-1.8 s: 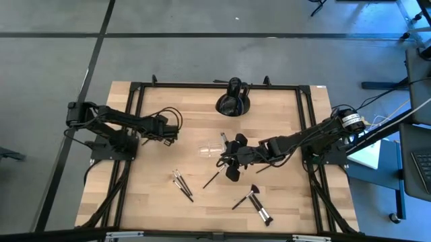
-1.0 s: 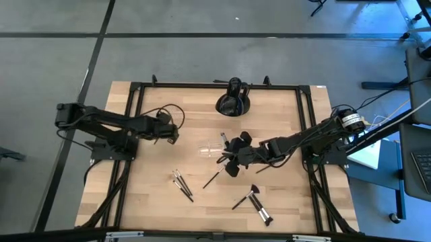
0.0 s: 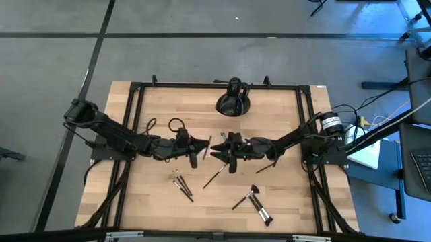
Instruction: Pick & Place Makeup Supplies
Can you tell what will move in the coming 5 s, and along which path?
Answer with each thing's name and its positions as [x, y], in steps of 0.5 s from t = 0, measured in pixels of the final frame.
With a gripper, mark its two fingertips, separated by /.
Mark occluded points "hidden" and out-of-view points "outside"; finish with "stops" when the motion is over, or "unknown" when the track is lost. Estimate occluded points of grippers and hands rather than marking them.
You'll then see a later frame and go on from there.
small black makeup brush: [207, 148] [210, 150] [210, 150] [210, 150] [211, 149] [221, 142] [226, 140] stops
robot's left gripper: [210, 142]/[210, 142] [212, 144]/[213, 145] [212, 144]/[213, 145] [213, 144]/[213, 145] [214, 145]/[214, 146] [209, 141]/[211, 147] [207, 141]/[209, 147] [206, 142]/[208, 149] [199, 148]/[201, 154] [198, 151]/[199, 155] [206, 155]/[207, 158]
robot's right gripper: [211, 155]/[211, 149] [211, 154]/[210, 149] [210, 152]/[210, 148] [210, 150]/[210, 147] [210, 149]/[210, 147] [219, 141]/[220, 139] [226, 138]/[227, 137] [226, 142]/[229, 138] [233, 151]/[234, 146] [232, 154]/[234, 150] [236, 153]/[238, 149]

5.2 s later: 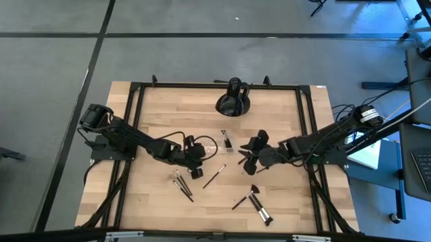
long thin makeup brush: [215, 176] [215, 176] [215, 176] [215, 176] [215, 176] [215, 176] [215, 176] [206, 158] [198, 140] [213, 135] [223, 132]
robot's left gripper: [206, 155]/[207, 158] [209, 160]/[210, 163] [218, 169]/[219, 175] [219, 165]/[221, 171] [219, 166]/[221, 172] [218, 168]/[219, 170] [221, 167]/[221, 167] [216, 151]/[217, 152] [199, 132]/[200, 132] [216, 134]/[216, 135] [227, 131]/[227, 131]
robot's right gripper: [238, 151]/[240, 148] [236, 153]/[237, 151] [240, 155]/[241, 153] [241, 158]/[242, 156] stops

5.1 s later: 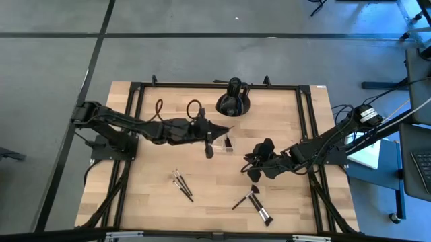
long thin makeup brush: [225, 131] [216, 131] [220, 132] [221, 137] [222, 141] [222, 141] [222, 141] [222, 141] [223, 140] [221, 136] [215, 134]
robot's left gripper: [229, 129]/[229, 130] [219, 125]/[219, 125] [223, 128]/[224, 128] [225, 131]/[225, 132] [226, 138]/[226, 138] [226, 138]/[226, 138] [226, 138]/[226, 139] [226, 138]/[226, 139] [226, 137]/[226, 139] [223, 134]/[225, 143] [207, 126]/[211, 136]
robot's right gripper: [244, 159]/[245, 156] [244, 158]/[245, 156] [244, 158]/[245, 156] [241, 153]/[243, 151] [227, 141]/[231, 134] [225, 141]/[229, 135] [225, 138]/[228, 134] [225, 136]/[225, 135] [224, 135]/[224, 134] [219, 132]/[220, 131] [212, 128]/[213, 127]

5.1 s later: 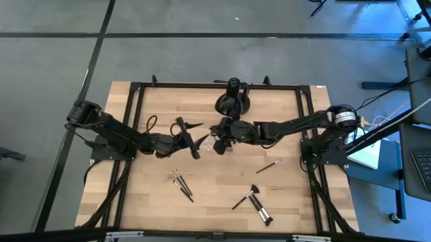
robot's left gripper: [204, 124]/[209, 134] [196, 119]/[202, 128] [196, 121]/[201, 130] [196, 123]/[201, 133] [197, 120]/[202, 129] [194, 117]/[198, 126] [193, 117]/[198, 126] [193, 117]/[197, 126] [193, 118]/[197, 127] [193, 118]/[197, 127] [187, 113]/[193, 122]
robot's right gripper: [210, 128]/[210, 127] [208, 132]/[209, 130] [210, 132]/[212, 128] [248, 159]/[252, 155] [271, 168]/[276, 166] [273, 163]/[279, 164] [271, 162]/[276, 164] [270, 163]/[275, 164] [271, 159]/[275, 159] [269, 154]/[270, 154] [248, 147]/[249, 147]

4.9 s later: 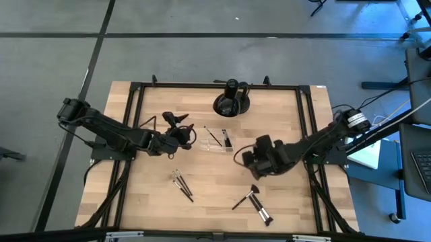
thin black makeup brush: hidden hidden [239, 167] [240, 166] [246, 163] [228, 163] [226, 177] [228, 192] hidden hidden hidden
robot's left gripper: [189, 115]/[193, 123] [180, 113]/[186, 122] [176, 112]/[182, 122] stops
robot's right gripper: [253, 147]/[253, 147] [242, 156]/[243, 155] [235, 162]/[239, 159] [238, 163]/[239, 162] [243, 156]/[244, 156] [227, 143]/[227, 143] [220, 169]/[221, 168] [219, 188]/[219, 183] [228, 206]/[227, 201] [227, 202]/[226, 200] [226, 198]/[226, 197]

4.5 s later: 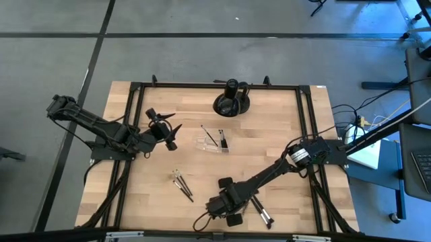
thin black makeup brush: hidden hidden [212, 191] [198, 164] [189, 141] [199, 138] [209, 136] stops
robot's left gripper: [176, 114]/[182, 124] [176, 114]/[182, 124] [176, 114]/[181, 124] [167, 110]/[173, 120] [162, 112]/[168, 121] [162, 114]/[168, 123] [161, 113]/[167, 122] [161, 113]/[167, 122] [161, 113]/[167, 122] [162, 113]/[168, 122] [169, 115]/[175, 124]
robot's right gripper: [227, 202]/[226, 200] [226, 198]/[226, 197] [215, 182]/[215, 181] [195, 153]/[196, 152] [179, 142]/[179, 140] [194, 133]/[195, 131] [207, 131]/[208, 130] [208, 133]/[210, 131] [207, 135]/[210, 131] [214, 143]/[217, 139] [232, 156]/[235, 151]

